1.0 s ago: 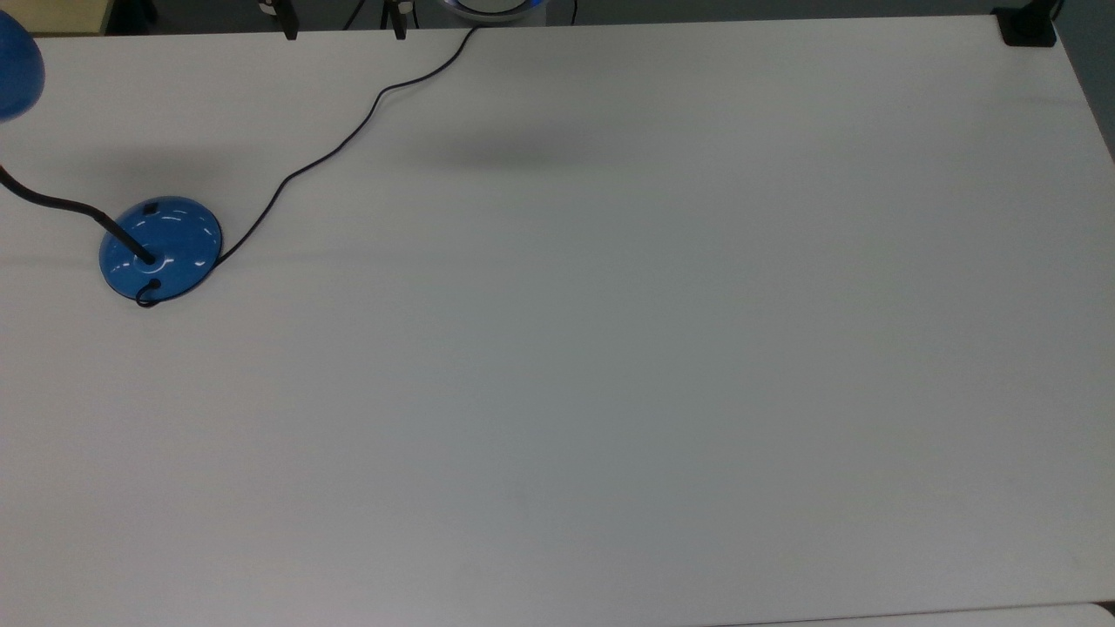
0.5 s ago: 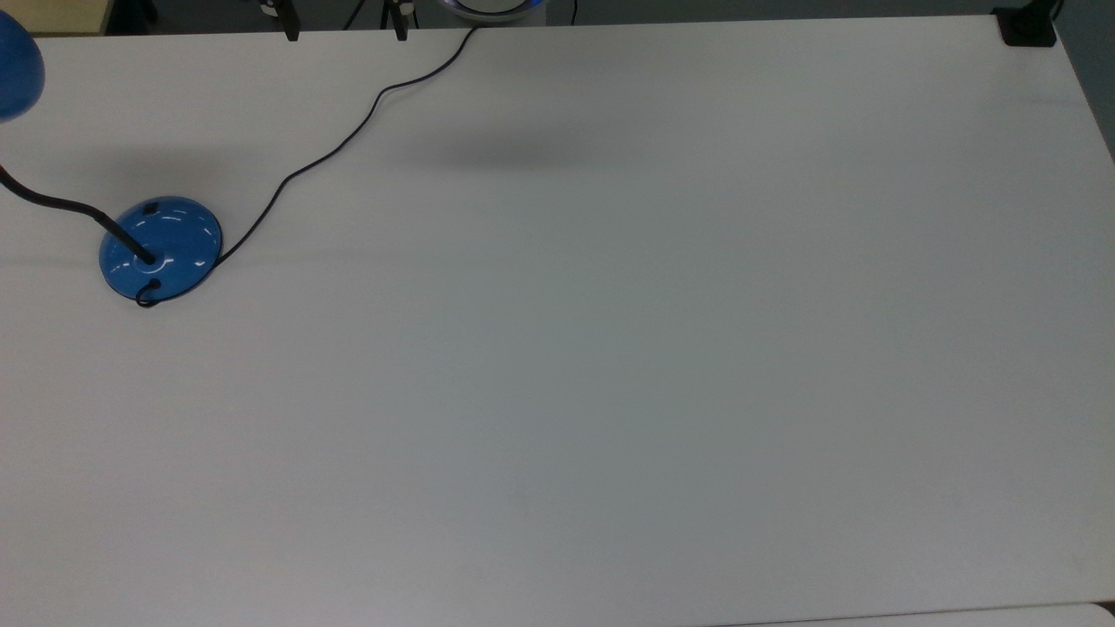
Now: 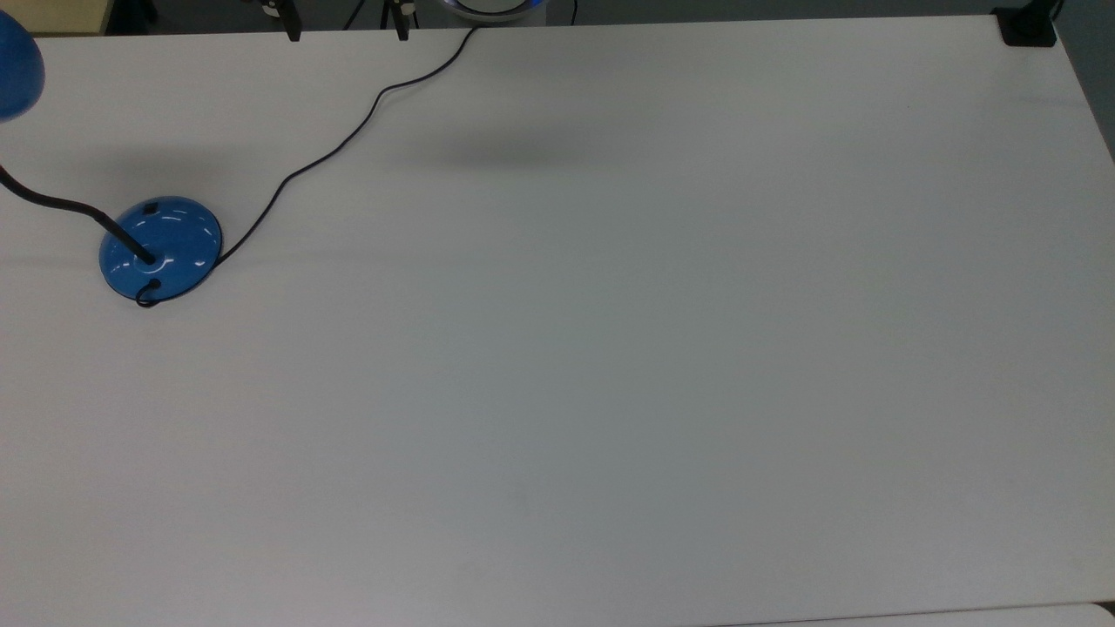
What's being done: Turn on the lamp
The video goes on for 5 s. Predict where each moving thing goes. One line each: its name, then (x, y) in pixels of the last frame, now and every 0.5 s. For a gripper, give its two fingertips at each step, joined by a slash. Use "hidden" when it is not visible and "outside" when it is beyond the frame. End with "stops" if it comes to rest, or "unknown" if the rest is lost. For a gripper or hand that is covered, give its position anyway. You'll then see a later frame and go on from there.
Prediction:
gripper: (300, 54)/(401, 59) (281, 10)/outside (208, 29)/(295, 3) (176, 105)/(243, 97) (181, 161)/(183, 161) (161, 187)/(162, 188) (136, 200)/(136, 200) stops

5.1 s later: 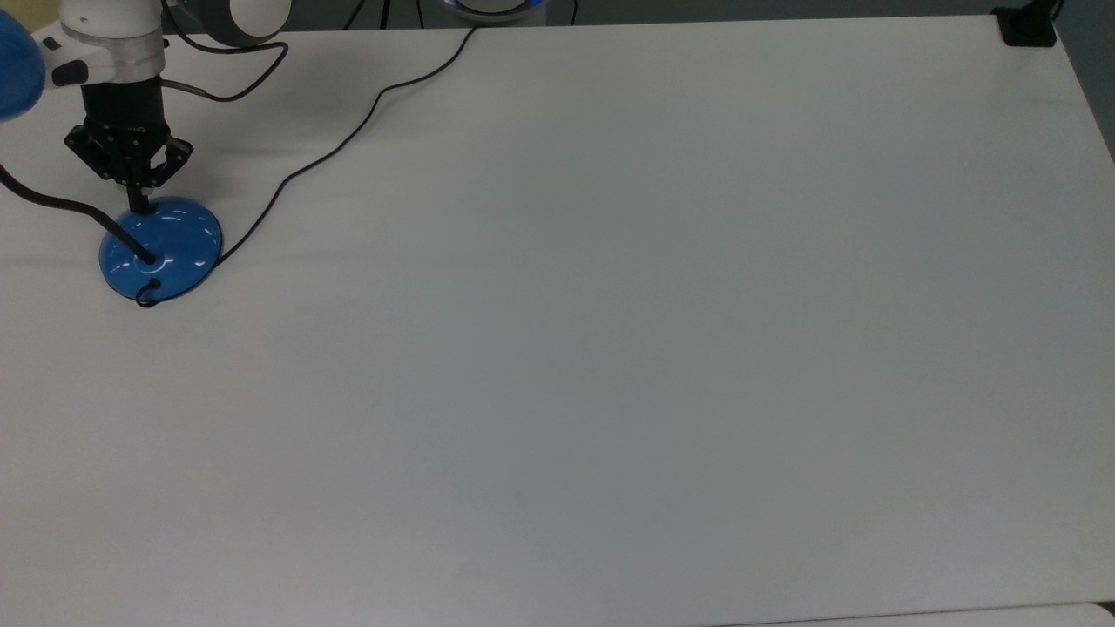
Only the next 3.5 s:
gripper: (139, 207)/(139, 207) (139, 207)/(139, 207) (140, 209)/(141, 210) (149, 203)/(149, 203) (165, 103)/(165, 103) outside outside (239, 27)/(339, 28)

